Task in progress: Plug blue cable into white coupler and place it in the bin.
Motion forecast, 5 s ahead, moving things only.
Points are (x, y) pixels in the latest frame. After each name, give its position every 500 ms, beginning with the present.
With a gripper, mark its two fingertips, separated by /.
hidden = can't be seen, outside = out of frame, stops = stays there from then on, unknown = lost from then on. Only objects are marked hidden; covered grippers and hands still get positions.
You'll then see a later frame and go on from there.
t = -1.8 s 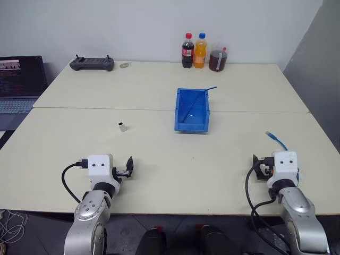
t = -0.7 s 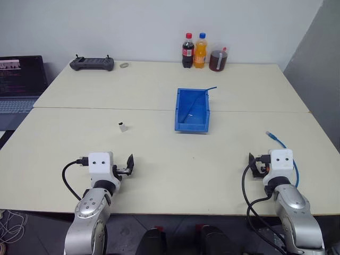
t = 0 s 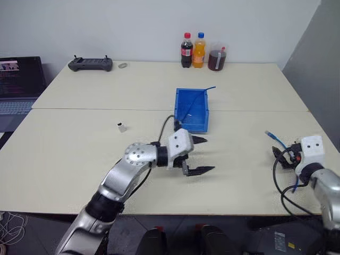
blue ethernet cable: (289, 154) (290, 156) (290, 158) (257, 154) (219, 159) (208, 164) (206, 164) (206, 164) (207, 166) (217, 138) (235, 123)
left gripper: (208, 140)/(215, 167) (215, 143)/(220, 169) (217, 141)/(222, 166) (190, 156)/(200, 179) (156, 173)/(174, 188) (146, 164)/(165, 178) (159, 153)/(168, 171) (170, 155)/(171, 170) (171, 160)/(171, 167) (181, 149)/(182, 152) (193, 147)/(195, 149)
right gripper: (272, 146)/(295, 142) (275, 147)/(288, 143) (276, 147)/(281, 144) (239, 143)/(241, 141) (197, 155)/(198, 149) (186, 160)/(189, 146) (195, 164)/(202, 146) (204, 166)/(214, 148) (206, 162)/(217, 145) (202, 156)/(211, 144) (197, 149)/(202, 145)

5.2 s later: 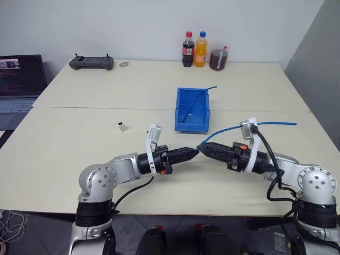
blue ethernet cable: (242, 126) (244, 128) (246, 129) (245, 128) (244, 126) (240, 125) (241, 125) (244, 125) (246, 120) (235, 116) (207, 133)
white coupler: (122, 127) (122, 127) (122, 127) (122, 127) (122, 127) (122, 127) hidden hidden hidden (164, 166) (174, 167)
left gripper: (197, 150)/(199, 152) (199, 151)/(201, 153) (200, 152)/(202, 155) (190, 154)/(196, 159) (166, 156)/(180, 166) (102, 143)/(131, 139) (110, 129)/(135, 123) (122, 128)/(131, 126) (134, 140)/(141, 141) (164, 164)/(168, 171) (174, 164)/(178, 172)
right gripper: (197, 147)/(199, 145) (198, 148)/(200, 146) (199, 148)/(201, 147) (199, 146)/(201, 145) (201, 144)/(203, 142) (199, 148)/(200, 146) (201, 148)/(202, 146) (203, 148)/(204, 146) (202, 145)/(203, 143) (191, 144)/(192, 140) (171, 158)/(172, 153)

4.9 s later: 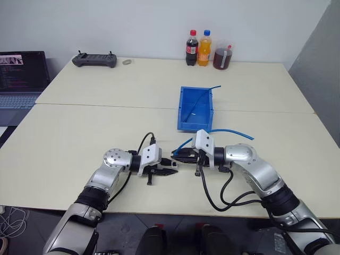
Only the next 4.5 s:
blue ethernet cable: (208, 132) (206, 137) (206, 138) (201, 140) (199, 141) (204, 126) (215, 92) (220, 85) (219, 97) (219, 96)
white coupler: (174, 166) (174, 170) (173, 171) (172, 172) (171, 173) (174, 159) (183, 123) (190, 113) (190, 120) (191, 120)
left gripper: (174, 163)/(178, 172) (174, 167)/(178, 176) (173, 168)/(178, 176) (172, 169)/(177, 177) (171, 169)/(176, 179) (167, 160)/(176, 173) (159, 137)/(176, 148) (155, 131)/(177, 139) (158, 130)/(178, 139) (162, 130)/(182, 139)
right gripper: (171, 157)/(172, 152) (171, 164)/(172, 158) (172, 167)/(172, 161) (170, 169)/(170, 164) (168, 170)/(169, 164) (173, 153)/(173, 149) (185, 115)/(186, 112) (192, 103)/(193, 101) (193, 102)/(195, 98) (205, 91)/(206, 89)

